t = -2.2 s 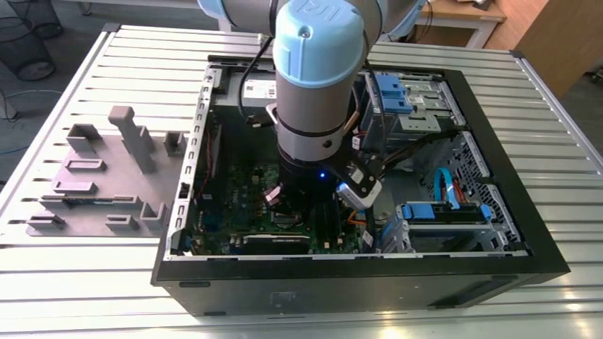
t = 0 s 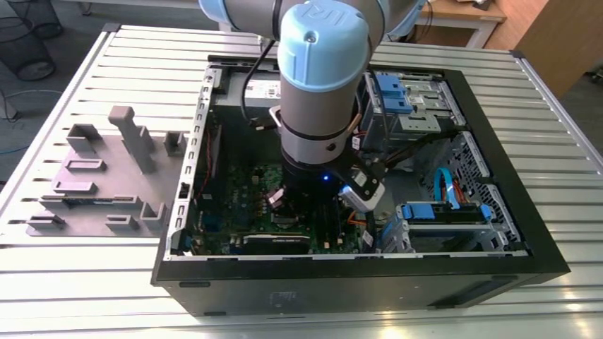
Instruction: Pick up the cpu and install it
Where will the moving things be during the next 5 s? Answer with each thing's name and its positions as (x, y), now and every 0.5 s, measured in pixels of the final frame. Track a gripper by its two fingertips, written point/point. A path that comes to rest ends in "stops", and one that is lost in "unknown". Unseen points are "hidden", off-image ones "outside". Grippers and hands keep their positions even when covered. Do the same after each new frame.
gripper: (310, 223)/(310, 223) (310, 223)/(310, 223) (310, 223)/(310, 223) (311, 220)/(310, 220) (311, 216)/(311, 216) (311, 214)/(311, 215) (305, 215)/(305, 215) (299, 214)/(299, 214) (295, 213)/(295, 213) (294, 211)/(294, 211) (294, 208)/(294, 208)

